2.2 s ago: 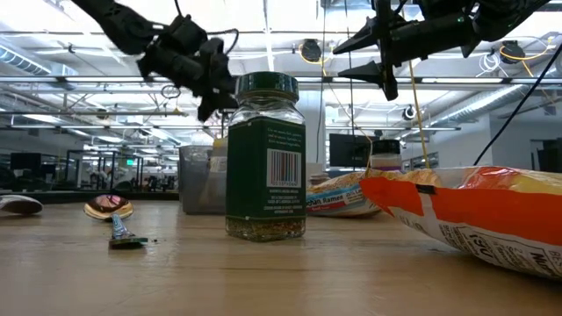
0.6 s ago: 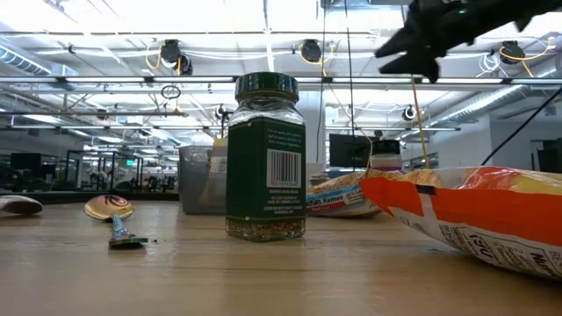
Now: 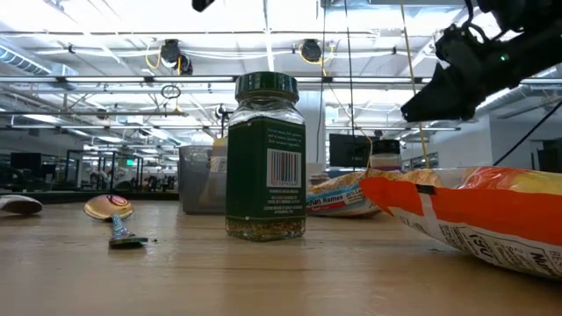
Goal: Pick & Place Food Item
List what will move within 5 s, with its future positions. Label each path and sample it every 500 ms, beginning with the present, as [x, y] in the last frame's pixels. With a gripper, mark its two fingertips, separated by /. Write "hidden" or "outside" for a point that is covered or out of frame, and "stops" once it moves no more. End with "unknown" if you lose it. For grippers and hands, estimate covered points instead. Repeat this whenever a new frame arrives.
purple-label spice jar: [385, 171] [385, 171] [385, 171] [385, 171] [385, 171] [385, 171] [385, 171] [385, 171] [368, 130] [347, 78] [326, 27]
robot's right gripper: [398, 111]/[403, 119] [399, 133]/[405, 135] [393, 135]/[403, 145] [381, 156]/[393, 163] [387, 183]/[399, 188] [377, 191]/[391, 195] [373, 189]/[387, 194] [374, 188]/[383, 192] [369, 180]/[377, 186] [348, 114]/[355, 125] [319, 14]/[321, 34]

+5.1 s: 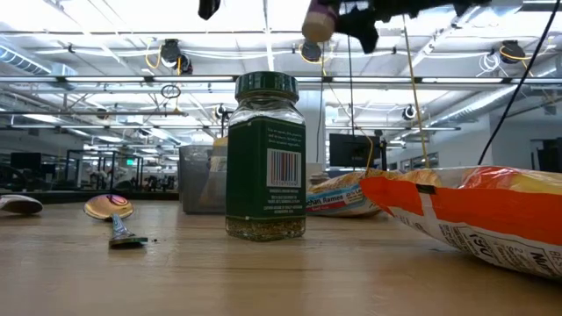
purple-label spice jar: [321, 17] [314, 11] [311, 6] [313, 0] hidden [299, 1] stops
robot's right gripper: [314, 3]/[315, 25] outside/[305, 14] outside/[304, 7] outside outside outside stops

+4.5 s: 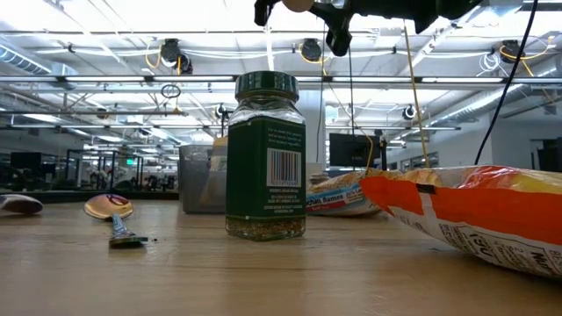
purple-label spice jar: [299, 3] [301, 2] [301, 1] [284, 1] [229, 10] [204, 50] [197, 98] [197, 127] [215, 138] hidden hidden
robot's left gripper: outside outside outside outside outside [217, 45]/[227, 35] [200, 88]/[212, 79] [193, 116]/[206, 110] [220, 123]/[234, 120] [240, 133]/[254, 130] [245, 139]/[258, 137]
robot's right gripper: outside outside outside/[292, 6] outside/[297, 12] outside/[303, 25] [305, 2]/[305, 42] [306, 33]/[315, 65] [306, 64]/[321, 90] [310, 79]/[324, 103] [317, 89]/[330, 112] [318, 90]/[331, 112]

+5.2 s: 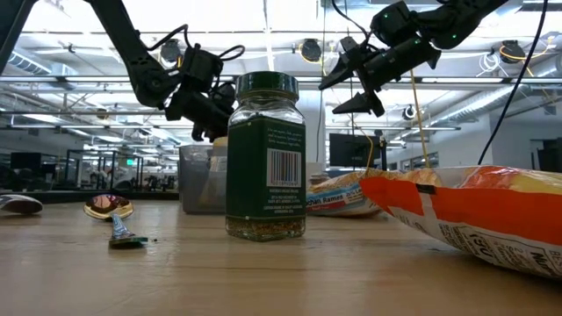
robot's left gripper: [245, 139]/[258, 137] [240, 142]/[253, 141] [230, 153]/[245, 151] [238, 152]/[252, 150] [241, 153]/[256, 152] [240, 153]/[256, 151] [249, 138]/[263, 135] [226, 69]/[238, 60] [214, 21]/[223, 4] [185, 27]/[188, 8] [198, 13]/outside
robot's right gripper: [318, 90]/[331, 112] [318, 90]/[331, 112] [318, 91]/[332, 114] [320, 99]/[334, 122] [320, 97]/[333, 121] [320, 97]/[333, 121] [320, 97]/[333, 121] [315, 83]/[326, 108] [313, 65]/[322, 90] [297, 38]/[307, 63] [293, 30]/[303, 57]

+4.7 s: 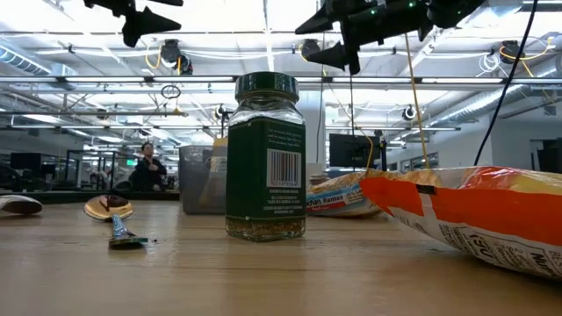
robot's left gripper: [183, 27]/[184, 4] outside outside outside outside [151, 34]/[152, 20] [146, 61]/[148, 50] [136, 70]/[146, 33] [71, 51]/[96, 16] outside/[20, 24] outside/[2, 134]
robot's right gripper: [294, 33]/[305, 58] [292, 30]/[303, 57] [292, 24]/[298, 54] [296, 6]/[294, 42] outside/[292, 22] [296, 4]/[293, 31] [294, 13]/[294, 41] [293, 6]/[293, 40] [294, 9]/[293, 42] [298, 26]/[297, 59] [297, 19]/[295, 51]

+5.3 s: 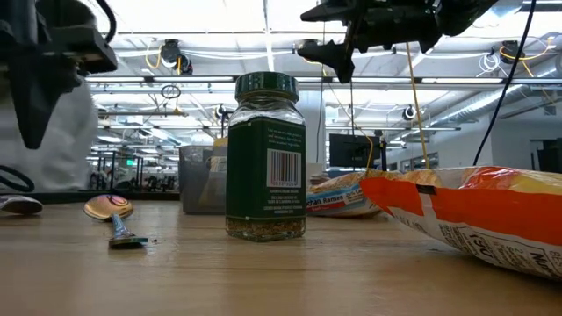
red-handled spoon: [14, 205] [14, 205] [14, 205] [14, 205] [14, 205] [21, 205] [39, 187] [56, 140] [136, 93] [204, 59] [231, 43]
robot's left gripper: outside/[27, 150] outside/[19, 171] outside/[8, 193] outside/[4, 213] outside outside outside [42, 160]/[44, 159] [156, 81]/[157, 80] [213, 61]/[214, 60] [237, 34]/[238, 33]
robot's right gripper: [297, 19]/[295, 51] [298, 22]/[296, 54] [298, 22]/[296, 54] [298, 22]/[296, 54] [298, 23]/[296, 54] [298, 23]/[296, 54] [298, 22]/[296, 54] [298, 20]/[295, 53] [293, 1]/[291, 38] outside/[275, 28] [239, 13]/[248, 48]

